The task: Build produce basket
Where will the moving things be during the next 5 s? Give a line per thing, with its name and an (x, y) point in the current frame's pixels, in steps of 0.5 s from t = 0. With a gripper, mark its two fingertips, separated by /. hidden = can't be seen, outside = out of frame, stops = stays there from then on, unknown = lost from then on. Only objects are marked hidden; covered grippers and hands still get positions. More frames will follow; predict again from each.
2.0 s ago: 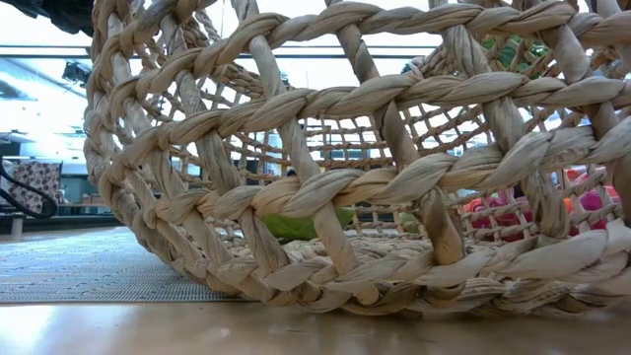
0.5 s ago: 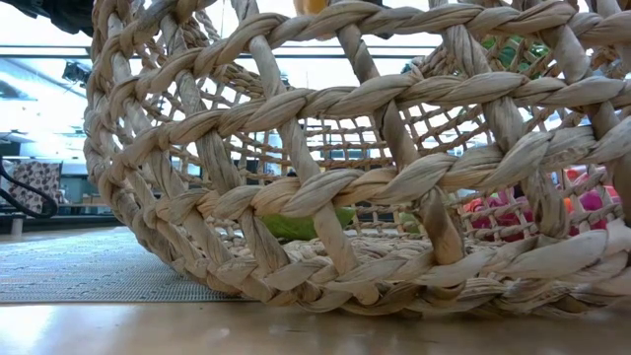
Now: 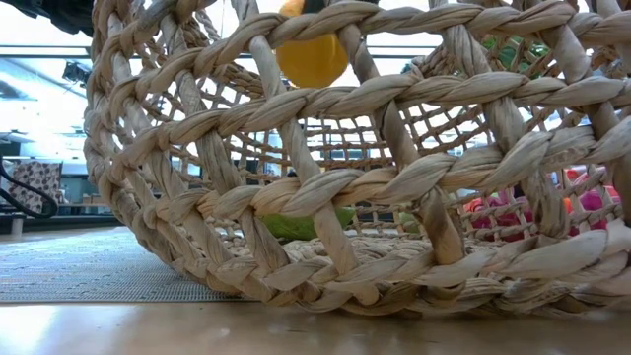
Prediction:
yellow bell pepper: (312, 41) (315, 79) (328, 98) (317, 126) (290, 159) (262, 192) (248, 192) stops
right gripper: (310, 14)/(320, 20) (335, 71)/(308, 61) (363, 94)/(291, 74) (372, 86)/(293, 70) (369, 58)/(307, 56) (365, 30)/(321, 41) outside outside (523, 64)/(488, 64) (523, 108)/(485, 108) (519, 167)/(475, 167)

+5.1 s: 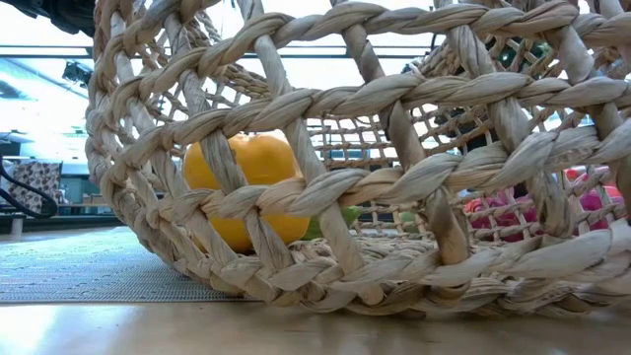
red-orange mango: (490, 206) (489, 204) (487, 200) (446, 103) (399, 0) hidden (317, 0) (314, 3) (312, 10) (317, 24) (320, 25)
right gripper: (518, 179)/(471, 179) (511, 196)/(470, 196) (507, 192)/(469, 192) (483, 128)/(444, 130) outside outside outside outside (321, 6)/(316, 0) (344, 31)/(306, 4) (346, 33)/(311, 4)

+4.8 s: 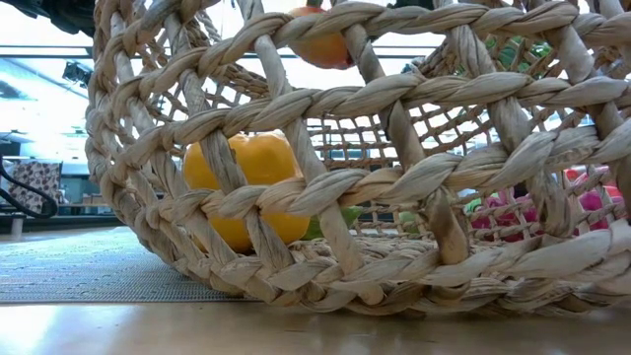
red-orange mango: (322, 36) (317, 13) (321, 0) hidden (308, 18) (316, 47) (295, 62) (320, 110) (385, 187) (399, 203) (399, 203)
right gripper: (352, 57)/(312, 8) (340, 5)/(311, 0) outside (323, 12)/(299, 16) (340, 5)/(330, 77) (352, 25)/(318, 42) (317, 56)/(300, 45) (340, 117)/(315, 88) (355, 137)/(313, 133) (344, 40)/(299, 44) (372, 42)/(334, 64)

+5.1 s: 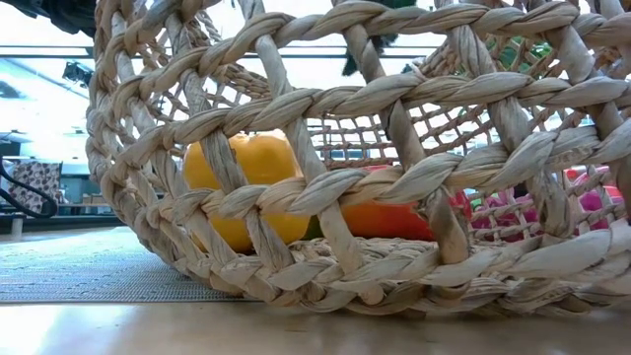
right gripper: (380, 49)/(344, 75) (444, 133)/(409, 133) (463, 181)/(424, 181) (461, 193)/(422, 193) (458, 182)/(424, 182) outside outside outside outside outside outside

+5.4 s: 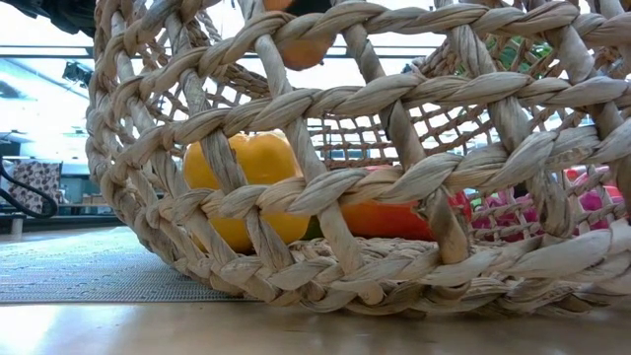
yellow bell pepper: (247, 192) (247, 192) (247, 192) (247, 192) (247, 192) (247, 192) (247, 192) (235, 191) (214, 189) (191, 189) (169, 189)
red-orange mango: (399, 203) (399, 203) (402, 204) (457, 206) (549, 206) (563, 206) (562, 206) (560, 206) (556, 207) (554, 204) (551, 199)
red pomegranate: (297, 28) (307, 51) (325, 93) (385, 175) (446, 201) (456, 202) (456, 202) (453, 203) (446, 204) (438, 204) (429, 203)
woven basket: (397, 133) (397, 133) (397, 133) (397, 133) (397, 133) (397, 133) (397, 133) (382, 135) (356, 137) (338, 138) (325, 138)
green vegetable: (301, 219) (301, 219) (301, 219) (301, 219) (301, 219) (301, 219) (301, 219) (292, 220) (278, 220) (264, 221) (252, 221)
right gripper: (286, 14)/(301, 10) (292, 44)/(307, 35) (308, 96)/(322, 75) (366, 138)/(317, 125) (373, 62)/(305, 77) (421, 31)/(367, 66) outside outside outside outside outside

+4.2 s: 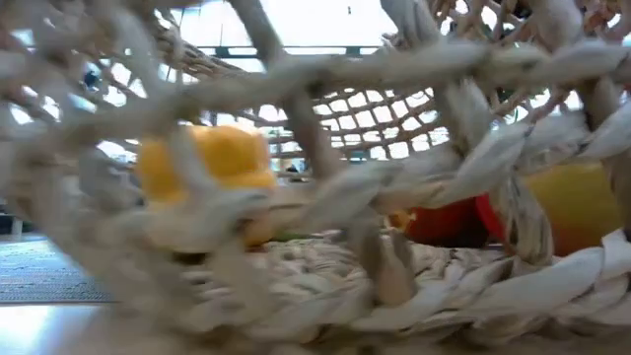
yellow bell pepper: (205, 188) (182, 189) (160, 189) (197, 190) (232, 190) (256, 191) (264, 195) stops
red-orange mango: (555, 207) (553, 202) (550, 197) (525, 200) (498, 202) (466, 204) (445, 205) stops
red pomegranate: (444, 204) (435, 203) (426, 202) (403, 201) (382, 199) (363, 201) (345, 202) stops
woven basket: (345, 138) (333, 138) (320, 138) (321, 135) (318, 133) (303, 130) (299, 128) stops
green vegetable: (272, 221) (259, 221) (246, 221) hidden hidden hidden hidden hidden hidden hidden hidden
right gripper: outside outside outside outside (361, 49)/(342, 42) (328, 65)/(314, 52) (346, 57)/(327, 56) (375, 62)/(353, 58) (404, 103)/(384, 93) (432, 143)/(415, 127) (440, 161)/(426, 142)

